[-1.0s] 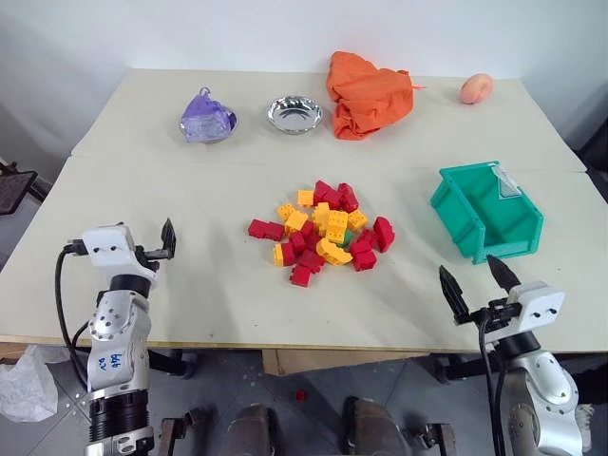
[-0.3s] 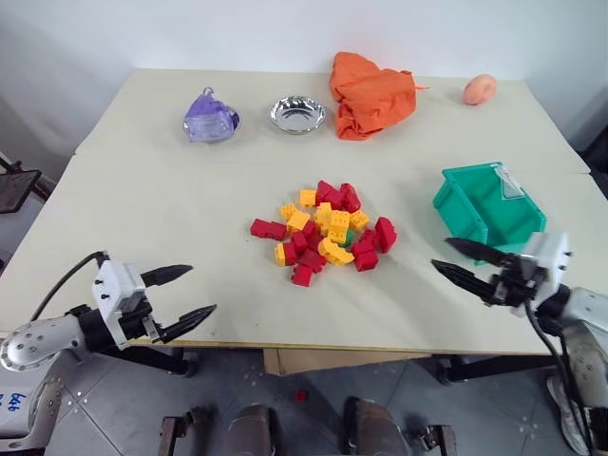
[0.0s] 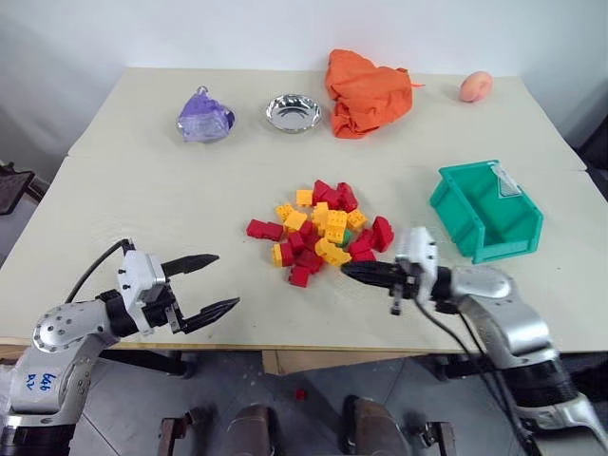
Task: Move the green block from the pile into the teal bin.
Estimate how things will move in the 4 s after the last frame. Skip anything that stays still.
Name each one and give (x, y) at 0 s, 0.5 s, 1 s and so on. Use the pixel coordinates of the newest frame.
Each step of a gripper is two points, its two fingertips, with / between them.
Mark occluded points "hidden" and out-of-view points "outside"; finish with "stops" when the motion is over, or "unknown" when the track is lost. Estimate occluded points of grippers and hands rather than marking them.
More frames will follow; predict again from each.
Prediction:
green block: (346, 237) hidden (356, 223) (358, 219) (353, 218) (351, 218) (351, 211) hidden hidden
left gripper: (219, 256)/(240, 298) (226, 249)/(248, 288) (231, 246)/(253, 284) (230, 247)/(252, 285) (228, 242)/(251, 280) (231, 241)/(254, 279) (235, 238)/(257, 276) (257, 228)/(280, 267) (279, 217)/(302, 257)
right gripper: (340, 270)/(342, 266) (320, 231)/(321, 228) (352, 218)/(354, 216) (390, 252)/(395, 243) (408, 261)/(428, 228) (368, 244)/(380, 217) (335, 223)/(343, 200) (395, 210)/(416, 186) (454, 197)/(490, 172)

